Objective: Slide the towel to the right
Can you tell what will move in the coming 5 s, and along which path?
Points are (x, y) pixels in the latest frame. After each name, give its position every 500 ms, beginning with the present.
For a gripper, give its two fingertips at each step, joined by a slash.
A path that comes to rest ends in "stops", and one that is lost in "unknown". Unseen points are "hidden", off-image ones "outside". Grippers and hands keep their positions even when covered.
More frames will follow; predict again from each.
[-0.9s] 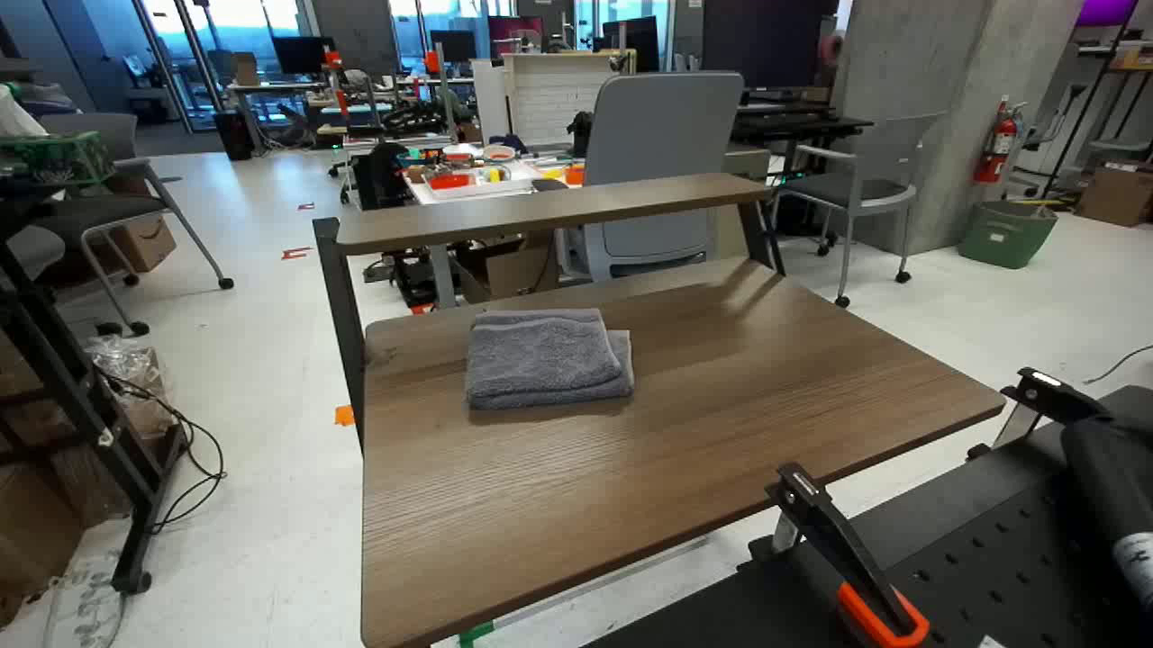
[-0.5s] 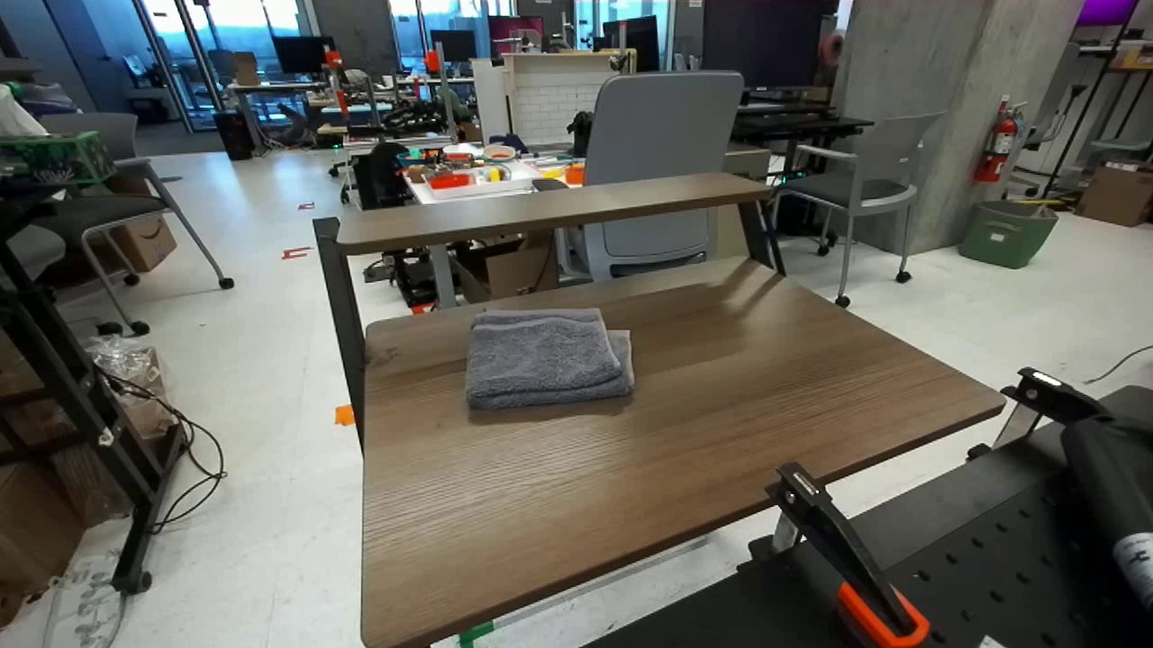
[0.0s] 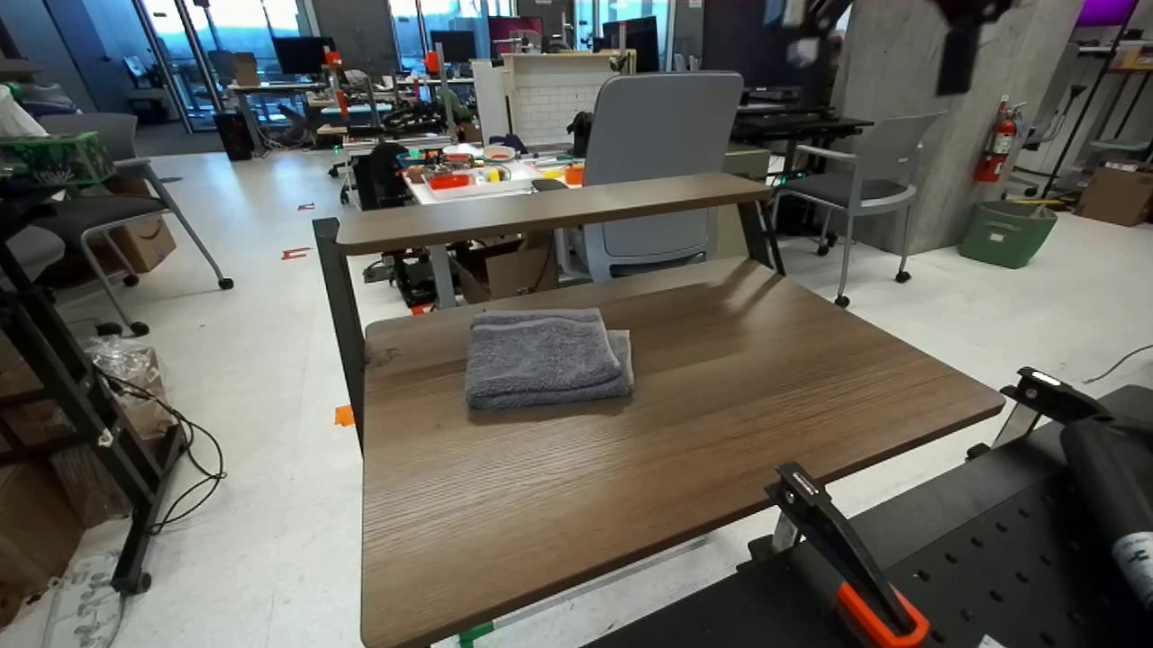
folded gray towel: (548, 358) (548, 358) (548, 358) (548, 358) (548, 358) (548, 358) (548, 358) (553, 358) (577, 354) (618, 351) (669, 348)
gripper: (948, 95)/(822, 109) (739, 269)/(642, 281) (649, 300)/(568, 301) (613, 315)/(538, 313) (613, 329)/(542, 325) (604, 331)/(534, 327) (601, 332)/(532, 328) (602, 340)/(534, 337) (625, 340)/(558, 337) (672, 347)/(607, 340) (728, 359)/(663, 347)

